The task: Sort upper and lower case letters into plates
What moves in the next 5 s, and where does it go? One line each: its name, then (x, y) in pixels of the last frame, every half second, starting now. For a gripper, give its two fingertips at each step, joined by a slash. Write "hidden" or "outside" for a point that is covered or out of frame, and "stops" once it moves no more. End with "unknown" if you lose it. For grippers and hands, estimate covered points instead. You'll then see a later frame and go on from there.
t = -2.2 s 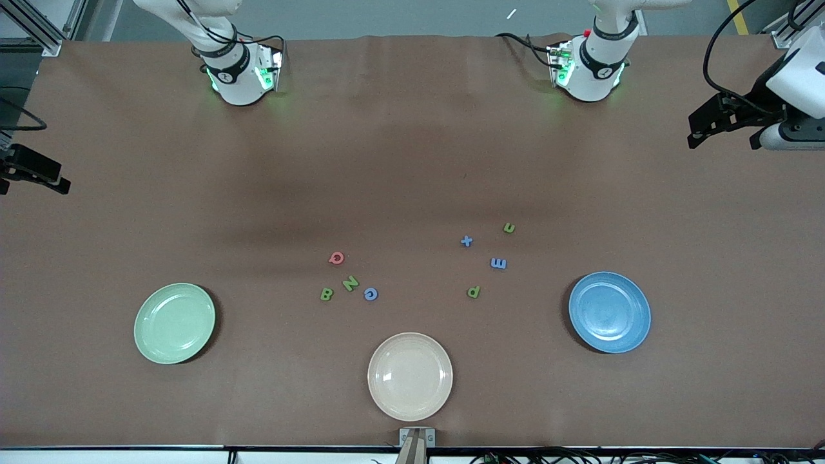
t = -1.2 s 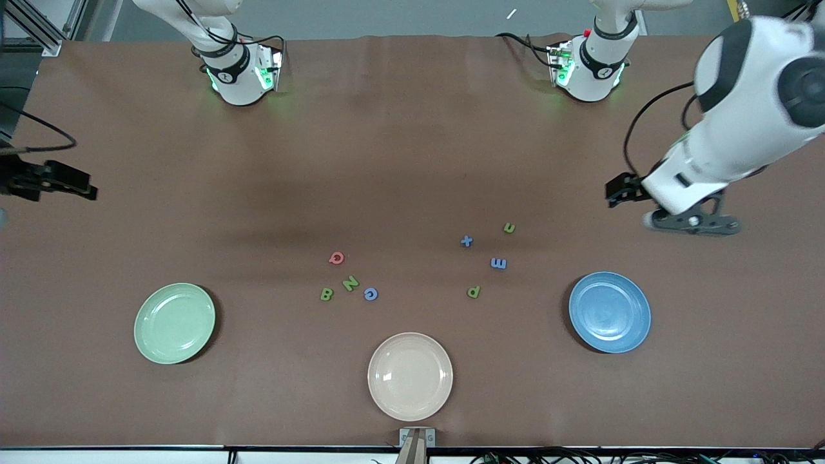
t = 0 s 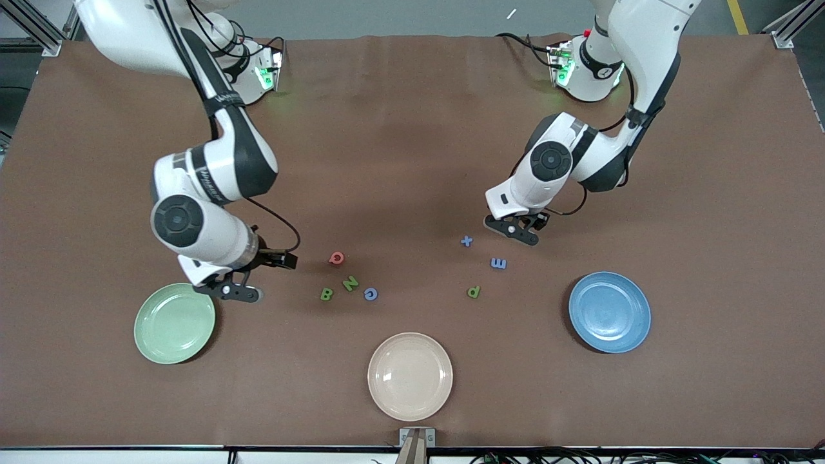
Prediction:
red letter Q: (336, 258) hidden hidden hidden hidden hidden hidden hidden hidden (174, 326) (174, 326)
robot's left gripper: (497, 215)/(523, 226) (498, 217)/(518, 227) (499, 218)/(517, 227) (500, 222)/(516, 230) (502, 228)/(511, 231) (541, 252)/(551, 254) (584, 268)/(595, 270) (613, 277)/(624, 279) (609, 287)/(630, 290) (587, 285)/(625, 292) (528, 266)/(558, 274)
robot's right gripper: (251, 258)/(289, 264) (297, 258)/(330, 267) (314, 254)/(346, 264) (319, 251)/(348, 261) (328, 253)/(346, 260) (330, 256)/(341, 260) (262, 283)/(275, 285) (177, 308)/(191, 308) (158, 324)/(179, 323) (177, 322)/(207, 320) (250, 300)/(278, 306)

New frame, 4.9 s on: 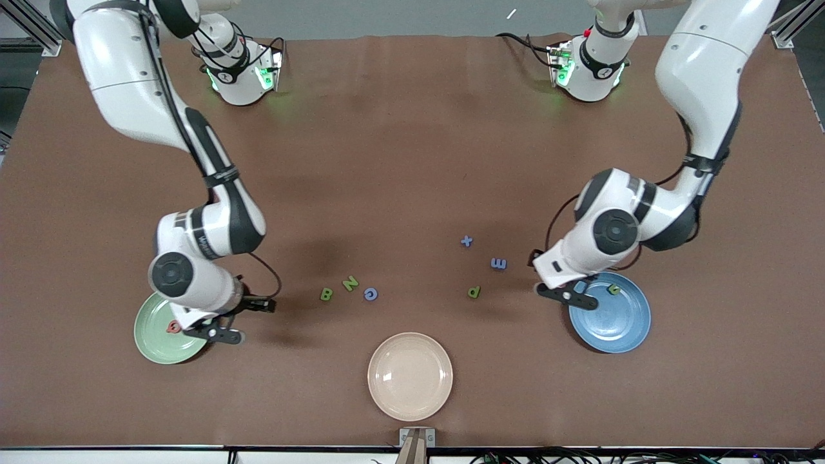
green letter B: (326, 294) hidden hidden (326, 294) hidden hidden (177, 331) hidden (177, 334) stops
blue letter m: (498, 263) hidden hidden hidden hidden hidden hidden hidden (611, 307) stops
robot's left gripper: (538, 269)/(570, 278) (486, 254)/(513, 259) (490, 256)/(514, 259) (487, 260)/(510, 264) (491, 261)/(505, 264) (535, 285)/(550, 286) (589, 295)/(605, 297) (578, 291)/(612, 296) (511, 276)/(545, 282) (468, 276)/(494, 287) (456, 283)/(478, 293)
robot's right gripper: (238, 304)/(267, 308) (303, 286)/(329, 296) (317, 285)/(340, 296) (324, 290)/(333, 294) (289, 299)/(299, 303) (197, 321)/(208, 322) (163, 328)/(188, 328) (219, 313)/(251, 315) (289, 296)/(321, 291) (328, 287)/(358, 276) (336, 288)/(364, 278)

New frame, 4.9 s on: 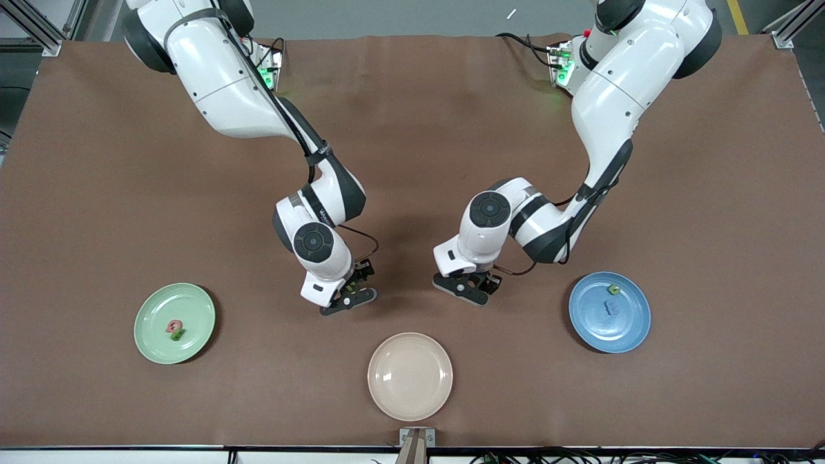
green letter N: (351, 282) (351, 282) hidden hidden hidden (198, 324) hidden hidden (198, 325) stops
robot's left gripper: (454, 282)/(477, 292) (467, 289)/(486, 297) (465, 287)/(483, 294) (467, 289)/(476, 293) (500, 304)/(510, 307) (581, 311)/(592, 315) (590, 293)/(609, 300) (553, 269)/(589, 277) (492, 246)/(522, 245) (468, 242)/(491, 233) (458, 244)/(478, 232)
robot's right gripper: (335, 288)/(364, 277) (341, 287)/(359, 280) (336, 290)/(348, 286) (250, 315)/(263, 311) (190, 324)/(203, 320) (169, 333)/(198, 325) (235, 323)/(264, 314) (314, 304)/(343, 299) (351, 298)/(379, 295) (358, 297)/(383, 294) (361, 300)/(373, 299)

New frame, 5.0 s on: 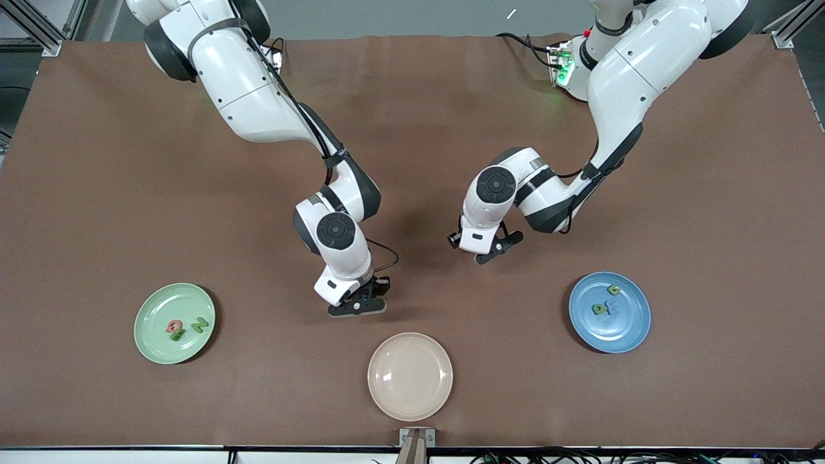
robot's left gripper: (458, 244)/(478, 232) (458, 245)/(477, 233) (459, 244)/(475, 234) (461, 244)/(472, 237) (465, 251)/(474, 245) (507, 276)/(517, 272) (573, 291)/(584, 289) (585, 293)/(609, 291) (614, 295)/(656, 295) (657, 265)/(711, 266) (658, 199)/(712, 195)
robot's right gripper: (361, 300)/(373, 299) (288, 322)/(300, 322) (174, 340)/(188, 335) (138, 327)/(156, 321) (120, 341)/(159, 325) (76, 311)/(124, 296) (63, 245)/(116, 239) (50, 193)/(103, 190) (45, 186)/(99, 184) (15, 185)/(73, 183) (13, 188)/(70, 187)

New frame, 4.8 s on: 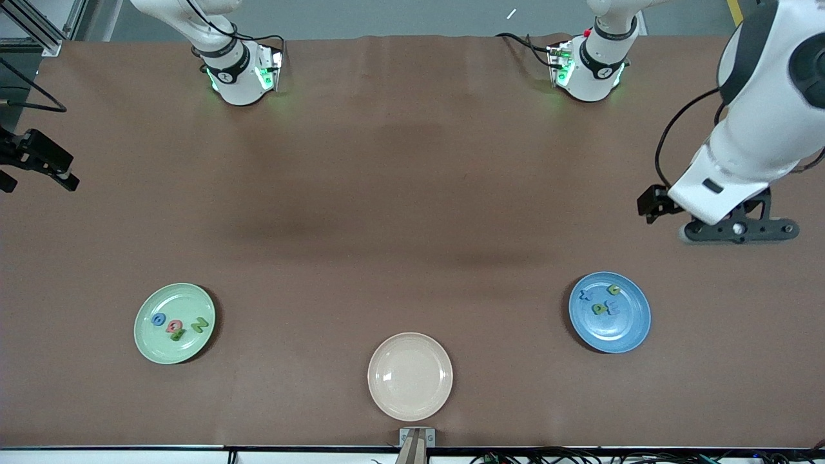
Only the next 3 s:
robot's left gripper: (650, 220)/(707, 218) (671, 186)/(723, 183) (660, 156)/(712, 154) (670, 144)/(722, 143) (664, 140)/(717, 140) (667, 143)/(721, 143) (676, 142)/(731, 141)
robot's right gripper: (17, 189)/(75, 187) (5, 173)/(63, 173) (8, 163)/(65, 162) (12, 168)/(69, 169) (6, 168)/(65, 169) stops

